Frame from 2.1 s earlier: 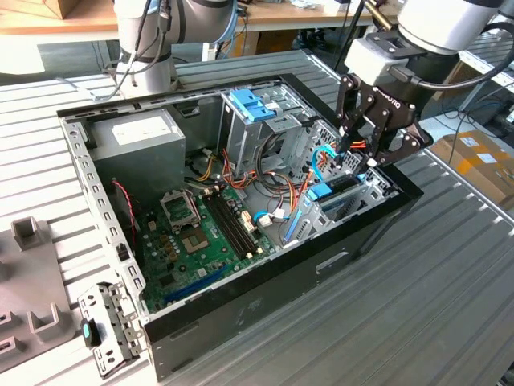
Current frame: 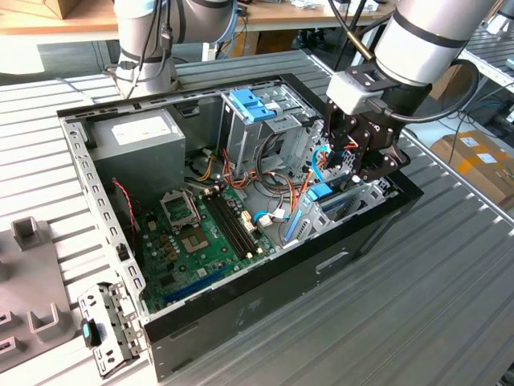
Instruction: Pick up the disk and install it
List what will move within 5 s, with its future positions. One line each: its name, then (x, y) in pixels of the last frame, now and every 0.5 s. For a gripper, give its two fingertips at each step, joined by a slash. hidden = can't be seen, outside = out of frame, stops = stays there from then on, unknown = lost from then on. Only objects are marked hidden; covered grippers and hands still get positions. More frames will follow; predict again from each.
gripper: (331, 166)/(347, 185) (331, 166)/(346, 185) (331, 166)/(346, 185) (331, 166)/(347, 184) (333, 161)/(350, 180) (333, 159)/(350, 178) (331, 156)/(347, 174) (329, 154)/(345, 172) (329, 151)/(344, 169) (331, 148)/(347, 165) (335, 145)/(350, 162)

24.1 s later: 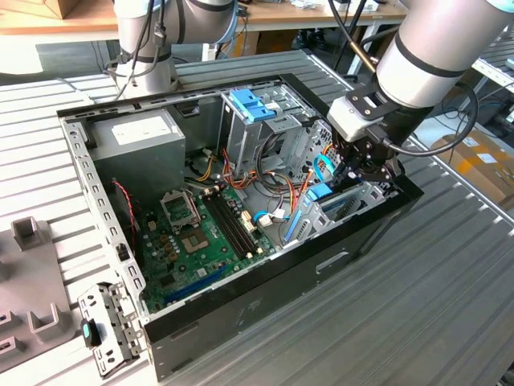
gripper: (341, 174)/(343, 178) (341, 175)/(343, 178) (341, 174)/(343, 178) (335, 166)/(350, 185) (335, 167)/(350, 185) (337, 164)/(351, 183) (338, 161)/(353, 180) (340, 158)/(355, 177) (341, 157)/(356, 176) (339, 158)/(354, 177) (334, 160)/(349, 179)

